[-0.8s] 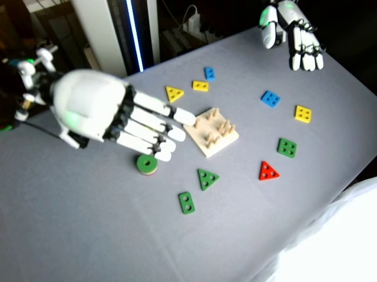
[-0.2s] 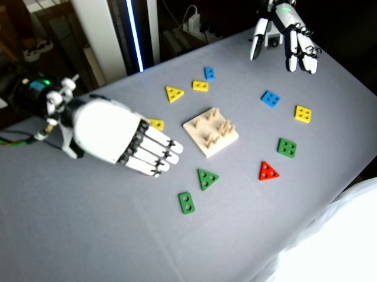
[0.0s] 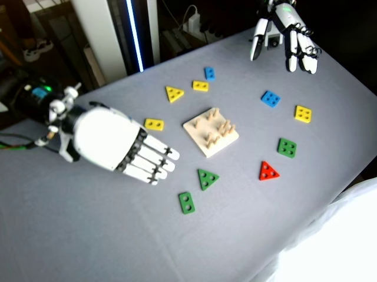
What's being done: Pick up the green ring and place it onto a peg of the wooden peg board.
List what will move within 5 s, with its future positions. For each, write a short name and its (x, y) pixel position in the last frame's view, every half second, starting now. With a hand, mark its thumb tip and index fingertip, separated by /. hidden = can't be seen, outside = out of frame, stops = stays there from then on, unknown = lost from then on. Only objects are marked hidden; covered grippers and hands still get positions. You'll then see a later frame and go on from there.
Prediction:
left robot hand: (143, 150)/(177, 156) (142, 155)/(169, 162) (142, 158)/(162, 166) (156, 145)/(172, 150) (181, 120)/(196, 121) (191, 111)/(206, 110) (193, 114)/(207, 113) (194, 117)/(208, 115) (193, 107)/(212, 111) (191, 89)/(220, 103) (190, 79)/(224, 98)
right robot hand: (253, 59)/(292, 70) (253, 59)/(290, 71) (254, 59)/(288, 72) (254, 59)/(286, 72) (254, 59)/(285, 72) (254, 59)/(284, 72) (254, 59)/(283, 73) (254, 60)/(284, 73) (256, 58)/(288, 69) (259, 54)/(295, 63) (261, 52)/(299, 60)

